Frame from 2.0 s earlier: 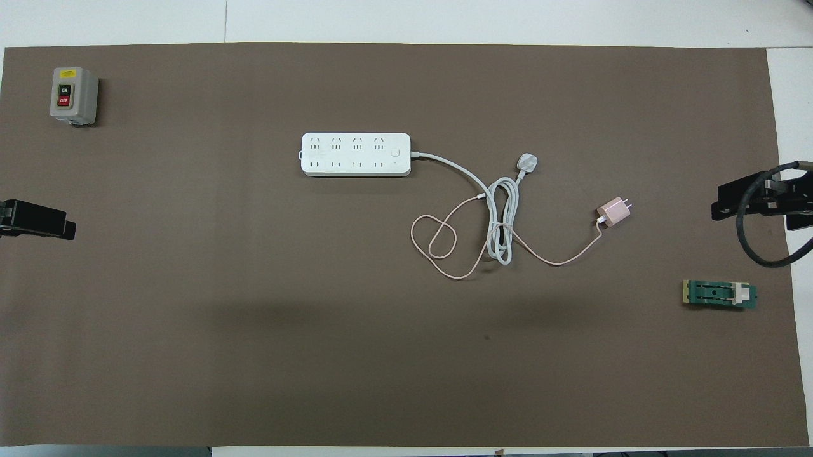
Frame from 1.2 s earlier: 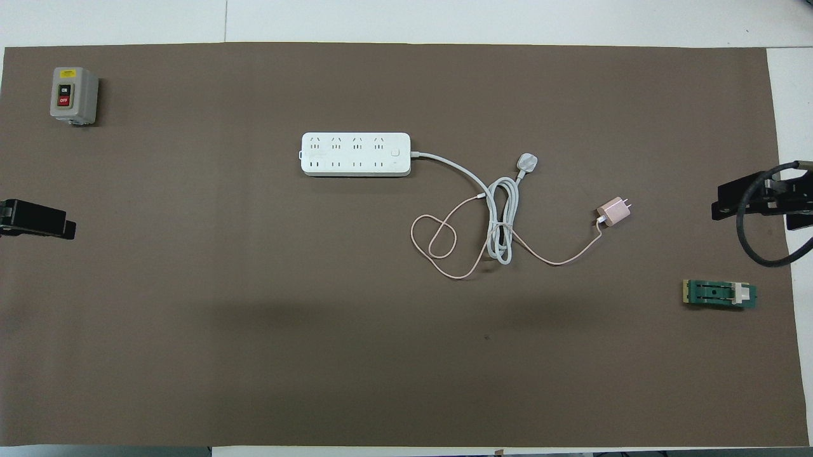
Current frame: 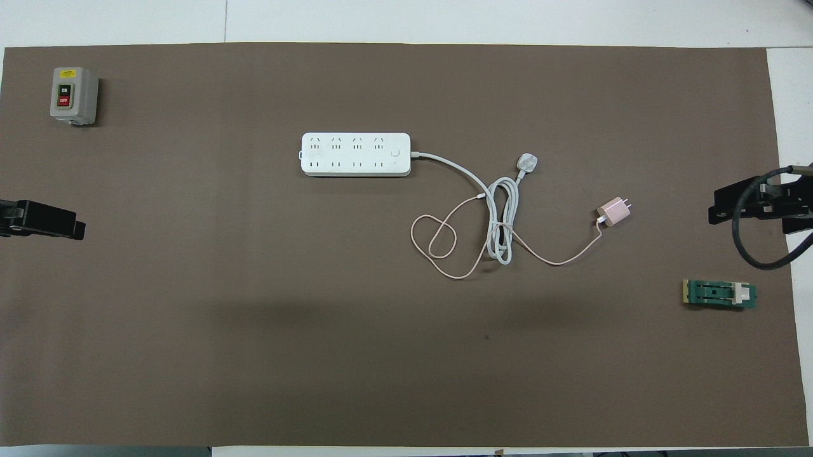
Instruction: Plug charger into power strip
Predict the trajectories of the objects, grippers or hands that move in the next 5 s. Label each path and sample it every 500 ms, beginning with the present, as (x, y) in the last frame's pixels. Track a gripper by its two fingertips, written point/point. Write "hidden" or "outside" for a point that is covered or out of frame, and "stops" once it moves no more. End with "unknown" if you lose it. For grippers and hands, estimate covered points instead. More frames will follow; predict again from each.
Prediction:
robot's left gripper: (77, 231)/(8, 229) (88, 230)/(20, 227) (98, 221)/(31, 217) (103, 196)/(37, 193) (137, 214)/(81, 214) (232, 223)/(204, 238) (282, 203)/(275, 221) (312, 204)/(316, 219) (320, 212)/(326, 223) (331, 204)/(340, 217) (361, 200)/(371, 215)
robot's right gripper: (784, 225)/(715, 216) (779, 229)/(710, 220) (779, 225)/(711, 213) (778, 224)/(711, 208) (776, 222)/(708, 206) (777, 222)/(709, 206) (777, 222)/(709, 206) (781, 227)/(714, 207) (752, 220)/(709, 170) (701, 218)/(671, 169) (674, 205)/(653, 158)

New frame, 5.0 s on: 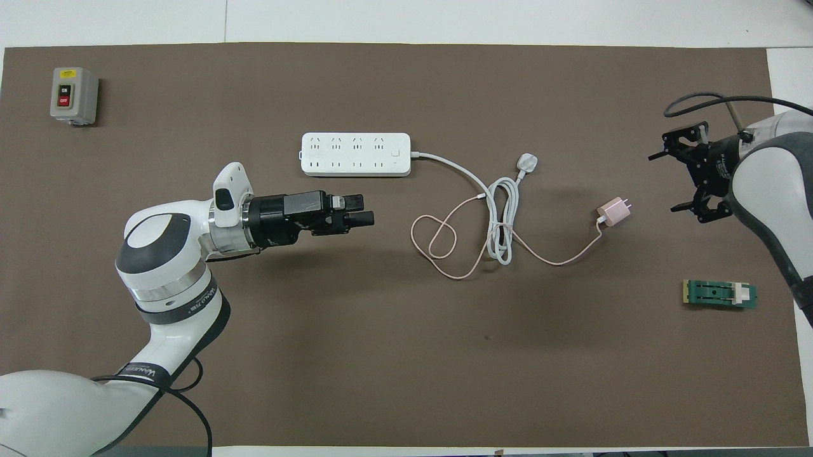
pink charger with cable: (615, 212) (615, 212) (615, 212) (615, 212) (615, 212) (615, 212) (616, 214) (616, 213) (616, 208) (576, 208) (516, 200)
robot's left gripper: (360, 200)/(370, 215) (365, 193)/(374, 208) (367, 191)/(376, 206) (368, 193)/(377, 207) (369, 193)/(377, 207) (374, 192)/(378, 205) (375, 192)/(379, 204) (376, 193)/(380, 205) (377, 192)/(380, 203) (377, 186)/(381, 197) (394, 178)/(397, 189)
robot's right gripper: (675, 205)/(654, 158) (640, 217)/(619, 174) (642, 222)/(619, 182) (636, 229)/(612, 191) (632, 225)/(610, 188) (631, 225)/(609, 189) (626, 226)/(607, 195) (620, 221)/(610, 202) (626, 217)/(616, 196) (585, 220)/(576, 196) (519, 214)/(513, 188)

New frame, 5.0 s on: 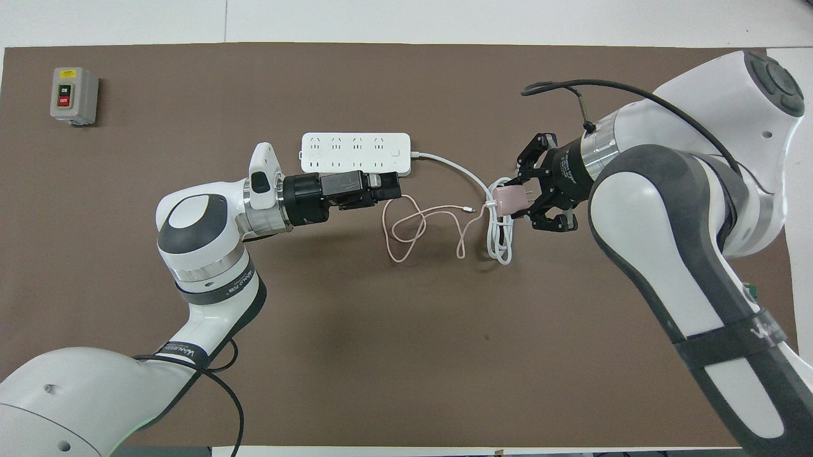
pink charger with cable: (511, 199) (468, 186) (435, 173) (423, 184) (424, 194) (424, 194) (424, 194) (424, 194) (423, 195) (414, 196) (368, 183)
robot's left gripper: (397, 176)/(400, 188) (416, 173)/(415, 185) (426, 174)/(423, 185) (430, 175)/(427, 186) (429, 175)/(426, 186) (427, 179)/(424, 190) (426, 186)/(423, 196) (434, 188)/(432, 193) (433, 191)/(432, 194) (423, 186)/(422, 190) (382, 167)/(380, 173)
robot's right gripper: (515, 213)/(509, 186) (467, 200)/(465, 172) (438, 186)/(438, 157) (428, 197)/(428, 169) (430, 211)/(429, 183) (430, 211)/(429, 184) (430, 212)/(429, 185) (430, 212)/(430, 185) (429, 214)/(428, 187) (439, 234)/(436, 181) (512, 243)/(501, 189)

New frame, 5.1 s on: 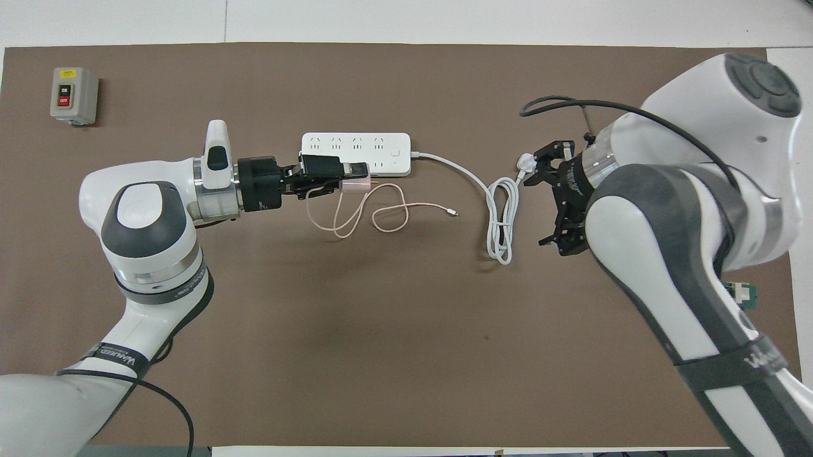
pink charger with cable: (356, 179) (253, 195) (181, 193) (157, 182) (147, 180) (152, 174) (173, 162) (215, 161) (266, 153) (289, 149) (297, 151)
robot's left gripper: (364, 167)/(361, 173) (247, 189)/(236, 194) (197, 185)/(181, 188) (171, 171)/(156, 178) (161, 174)/(144, 182) (154, 152)/(141, 166) (189, 151)/(182, 169) (233, 153)/(229, 171) (266, 144)/(263, 161) (287, 142)/(285, 158) (295, 146)/(294, 162)
robot's right gripper: (540, 239)/(527, 186) (709, 253)/(671, 197) (804, 262)/(739, 226) outside/(755, 245) outside/(757, 237) outside/(765, 246) (805, 232)/(741, 253) (777, 225)/(720, 246) (767, 222)/(712, 242) (769, 220)/(713, 240) (775, 215)/(717, 236)

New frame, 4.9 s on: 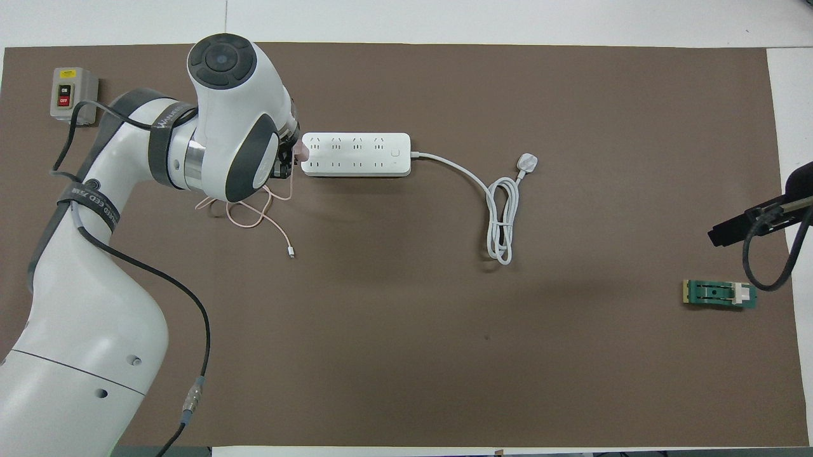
pink charger with cable: (296, 150) (299, 153) (302, 156) (308, 158) stops
robot's left gripper: (293, 144)/(292, 160) (295, 149)/(294, 164) (300, 151)/(299, 167) (308, 152)/(307, 168) (308, 154)/(307, 169) (308, 153)/(307, 168) (309, 154)/(308, 169) (311, 156)/(310, 171) (309, 154)/(308, 173) (250, 94)/(251, 147) (164, 79)/(146, 138)
robot's right gripper: (773, 216)/(716, 237) (788, 214)/(729, 236) stops

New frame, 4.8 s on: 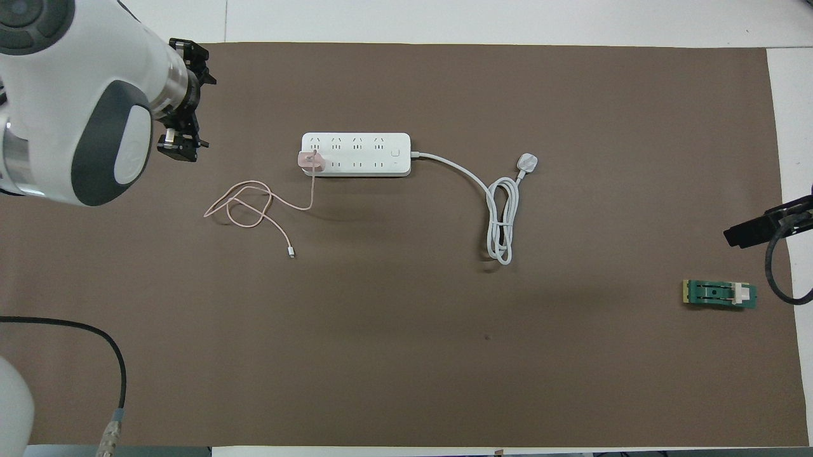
robot's left gripper: (204, 82)/(197, 141) (91, 98)/(50, 153) (21, 192)/outside (39, 220)/outside (49, 222)/outside (71, 221)/outside (78, 228)/(8, 238) (91, 229)/(20, 237) (98, 230)/(29, 238) stops

